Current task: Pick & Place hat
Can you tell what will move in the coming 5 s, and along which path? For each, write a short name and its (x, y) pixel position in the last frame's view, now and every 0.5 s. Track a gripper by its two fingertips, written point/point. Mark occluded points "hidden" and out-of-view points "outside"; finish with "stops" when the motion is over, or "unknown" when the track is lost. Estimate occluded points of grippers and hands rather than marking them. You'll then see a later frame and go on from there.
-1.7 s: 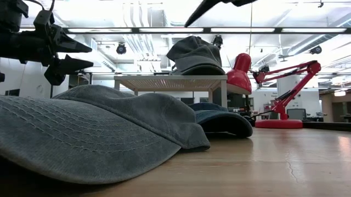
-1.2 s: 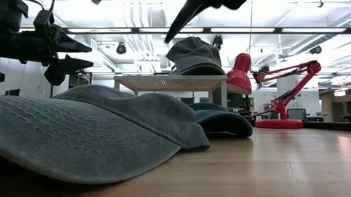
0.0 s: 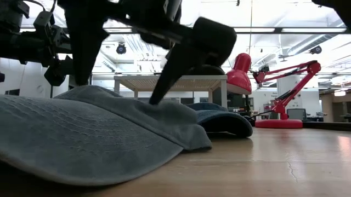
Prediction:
gray baseball cap: (100, 133) (108, 134) (113, 136) (112, 137) (112, 63) (126, 14) (178, 3) (229, 3) (234, 3) (221, 13) (208, 24)
robot's right gripper: (83, 81)/(144, 108) (91, 123)/(165, 142) (104, 131)/(176, 145) (122, 125)/(147, 131) (124, 73)/(124, 73) outside outside outside outside outside (203, 16)/(203, 16)

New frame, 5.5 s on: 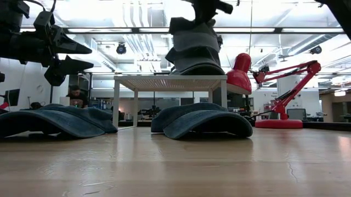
gray baseball cap: (195, 34) (195, 44) (194, 54) stops
robot's right gripper: (197, 31)/(197, 31) (197, 45)/(197, 45) (199, 56)/(199, 56) (198, 58)/(198, 58) (194, 59)/(199, 59) (193, 54)/(203, 55) (194, 47)/(207, 49) (200, 35)/(214, 39) (209, 20)/(219, 23) (215, 2)/(218, 4) outside

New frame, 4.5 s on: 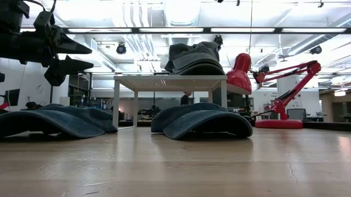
robot's left gripper: (92, 66)/(91, 53) (92, 66)/(91, 53) (92, 66)/(91, 53) (92, 66)/(91, 53) (92, 66)/(91, 53) (92, 66)/(91, 53) (92, 66)/(91, 53) (92, 65)/(92, 48) (93, 49)/(91, 33) (100, 48)/(102, 33) (95, 61)/(102, 50)
robot's right gripper: (215, 2)/(218, 4) outside outside outside outside (283, 0)/(283, 0) (286, 13)/(286, 13) (285, 24)/(285, 24) (284, 27)/(284, 27) stops

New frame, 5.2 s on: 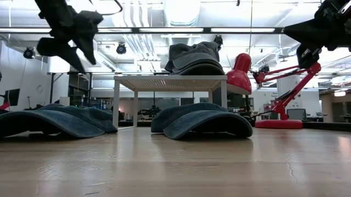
robot's left gripper: (89, 67)/(99, 58) (71, 82)/(85, 76) (70, 89)/(84, 86) (71, 93)/(86, 89) (68, 88)/(88, 81) (71, 87)/(91, 79) (67, 93)/(87, 86) (62, 100)/(87, 93) (61, 106)/(91, 98) (58, 129)/(88, 118) (69, 125)/(82, 121)

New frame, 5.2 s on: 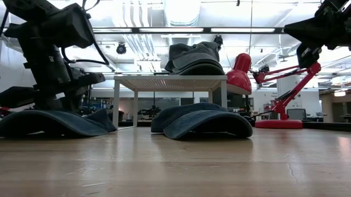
blue denim baseball cap: (56, 123) (61, 103) (70, 56) (101, 14) (118, 2) (126, 5) (136, 32) (138, 59) (141, 70) stops
robot's left gripper: (76, 123)/(82, 121) (90, 106)/(90, 106) (93, 56)/(93, 56) outside outside outside (141, 34)/(141, 34) (143, 57)/(143, 57) (147, 70)/(148, 69) (151, 70)/(152, 70) (151, 71)/(153, 70)

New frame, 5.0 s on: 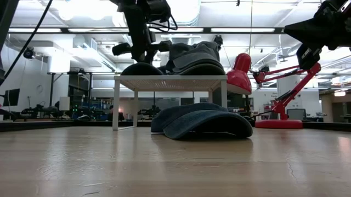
robot's left gripper: (151, 71)/(153, 70) (150, 71)/(155, 70) (150, 70)/(155, 69) (148, 62)/(153, 61) (144, 42)/(148, 38) (130, 25)/(135, 20) (109, 23)/(115, 17) (63, 24)/(73, 18) outside outside outside

